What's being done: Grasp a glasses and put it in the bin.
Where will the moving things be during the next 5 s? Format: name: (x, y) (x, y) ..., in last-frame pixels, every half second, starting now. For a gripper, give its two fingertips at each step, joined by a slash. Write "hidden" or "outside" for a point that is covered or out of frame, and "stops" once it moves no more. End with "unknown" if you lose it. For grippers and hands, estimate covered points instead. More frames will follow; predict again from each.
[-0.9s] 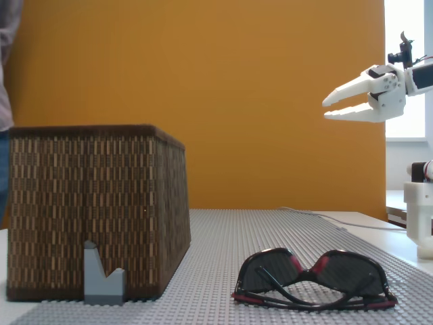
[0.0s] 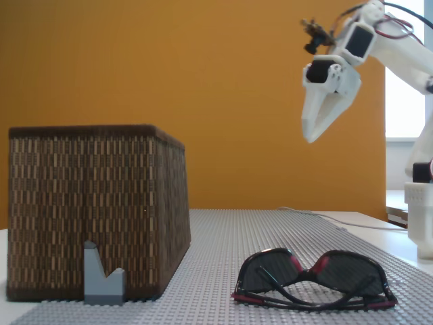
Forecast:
black and red sunglasses: (315, 280) (315, 280) (315, 280) (315, 280) (301, 260) (281, 224) (239, 127) (183, 94) (146, 129) hidden hidden
gripper: (309, 142)/(309, 142) (355, 196)/(355, 196) (355, 238)/(358, 238) (338, 263)/(346, 263) (333, 280)/(333, 280) (278, 183)/(278, 183) (257, 82)/(257, 82) (211, 81)/(211, 81) (160, 108)/(160, 108) (180, 130)/(171, 111) (268, 99)/(259, 75)

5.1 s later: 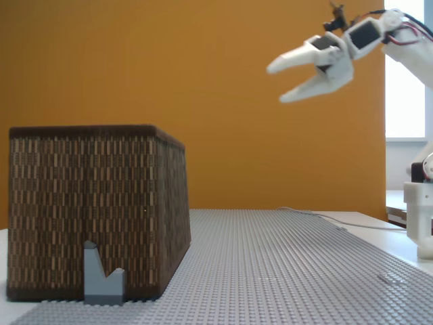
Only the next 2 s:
gripper: (276, 99)/(265, 73) (320, 121)/(315, 107) (318, 126)/(313, 116) (335, 136)/(314, 110) (324, 127)/(317, 117)

